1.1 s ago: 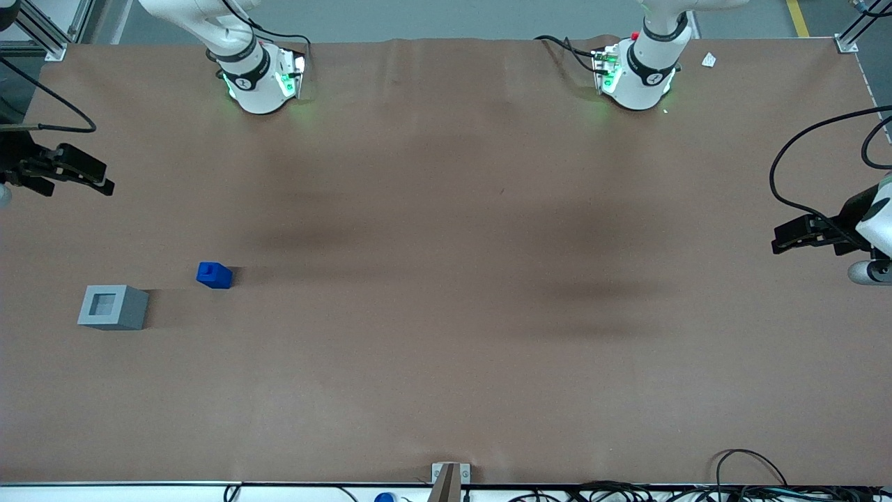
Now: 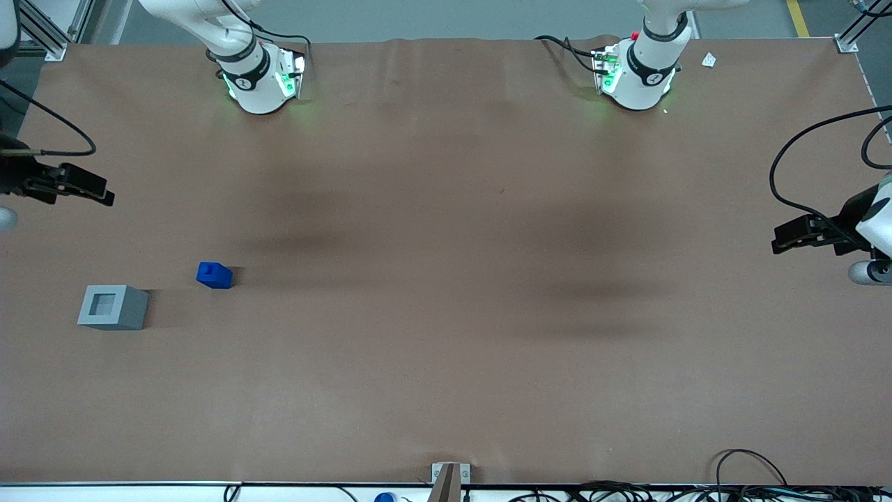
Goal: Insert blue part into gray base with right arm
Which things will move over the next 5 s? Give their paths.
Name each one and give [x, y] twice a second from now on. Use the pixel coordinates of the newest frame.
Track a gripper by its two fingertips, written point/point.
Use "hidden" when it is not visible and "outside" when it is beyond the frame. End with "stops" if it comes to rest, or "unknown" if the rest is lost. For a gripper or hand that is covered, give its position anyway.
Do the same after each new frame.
blue part: [215, 275] [215, 275] [215, 275] [215, 275] [213, 275] [211, 276] [206, 277] [165, 286] [124, 295] [100, 300] [94, 300]
gripper: [59, 199]/[111, 200] [132, 250]/[175, 251] [172, 284]/[211, 285] [185, 282]/[223, 283] [191, 278]/[225, 279] [202, 270]/[223, 271] [192, 271]/[212, 272] [149, 281]/[170, 284] [102, 290]/[124, 293] [79, 295]/[101, 298] [74, 296]/[95, 298]

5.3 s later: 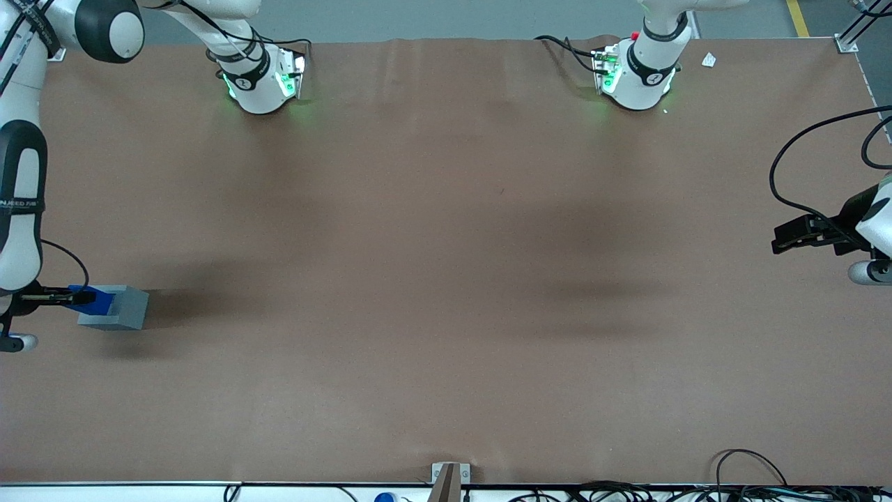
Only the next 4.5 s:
gripper: [73, 295]/[94, 297] [74, 298]/[95, 299] [73, 299]/[95, 298] [74, 297]/[96, 297] [80, 295]/[101, 294] [68, 295]/[107, 294] [66, 296]/[107, 293] [46, 286]/[94, 286] [46, 262]/[99, 260] [72, 219]/[125, 218]

